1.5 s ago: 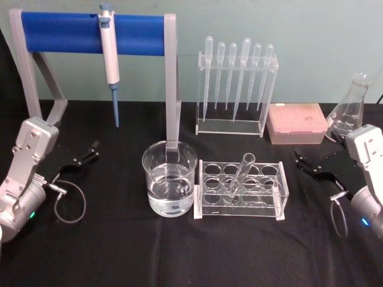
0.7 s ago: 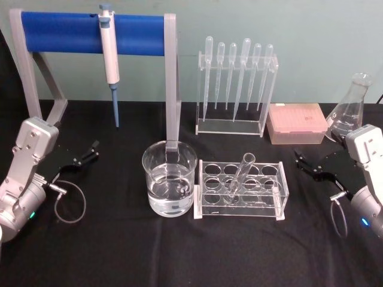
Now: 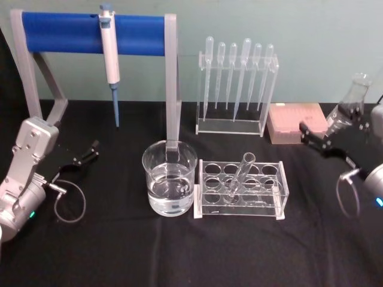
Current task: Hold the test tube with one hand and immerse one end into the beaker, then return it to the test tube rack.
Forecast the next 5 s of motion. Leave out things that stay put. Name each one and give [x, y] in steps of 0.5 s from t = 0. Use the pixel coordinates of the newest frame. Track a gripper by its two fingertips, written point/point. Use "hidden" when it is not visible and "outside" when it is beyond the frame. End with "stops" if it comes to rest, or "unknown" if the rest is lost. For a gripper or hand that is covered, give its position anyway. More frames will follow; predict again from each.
glass test tube: [239, 178] [239, 178] [239, 178] [239, 178] [239, 178] [240, 178] [241, 177] [242, 176] [247, 158] [249, 132] [248, 126]
robot's right gripper: [302, 131]/[338, 112] [298, 146]/[328, 122] [273, 210]/[288, 172] [249, 197]/[263, 160] [233, 188]/[247, 153] [233, 187]/[247, 153] [235, 180]/[244, 159] [239, 173]/[243, 165] [248, 152]/[252, 143] [250, 120]/[253, 110] [247, 115]/[250, 105]

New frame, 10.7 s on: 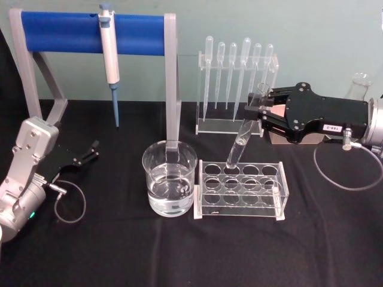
glass test tube: [248, 126] [230, 109] [211, 98] [189, 115] [181, 141] [178, 157] [178, 162] [177, 166] stops
robot's right gripper: [248, 114]/[250, 105] [240, 98]/[242, 88] [208, 82]/[210, 72] [184, 103]/[186, 94] [177, 133]/[179, 123] [173, 151]/[175, 141] [171, 160]/[173, 151] stops

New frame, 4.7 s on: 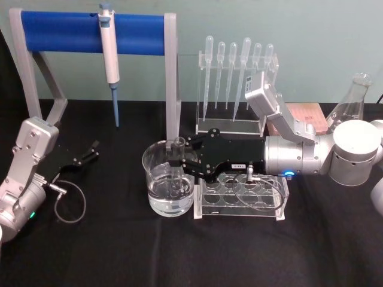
glass test tube: [177, 168] [177, 168] [177, 168] [177, 168] [177, 168] [177, 168] [177, 168] [177, 168] [177, 166] [178, 162] [178, 158]
robot's right gripper: [172, 162]/[174, 153] [172, 162]/[174, 153] [172, 162]/[174, 153] [172, 162]/[175, 153] [172, 162]/[174, 153] [172, 162]/[175, 153] [172, 162]/[174, 153] [172, 162]/[175, 153] [172, 162]/[175, 153] [172, 162]/[175, 153] [173, 152]/[175, 142]

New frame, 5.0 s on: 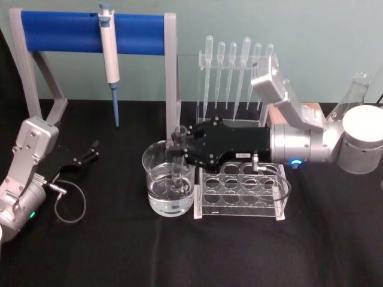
glass test tube: [178, 158] [187, 124] [230, 135] [249, 148] [252, 153] [248, 157] [245, 166] [242, 173] [241, 175] stops
robot's right gripper: [173, 152]/[175, 142] [184, 117]/[186, 105] [229, 124]/[231, 112] [252, 148]/[255, 136] [252, 147]/[255, 136] [246, 151]/[249, 140] [243, 161]/[246, 151] [241, 168]/[243, 158] [240, 170]/[242, 160] [236, 172]/[245, 144] [268, 128]/[298, 97]

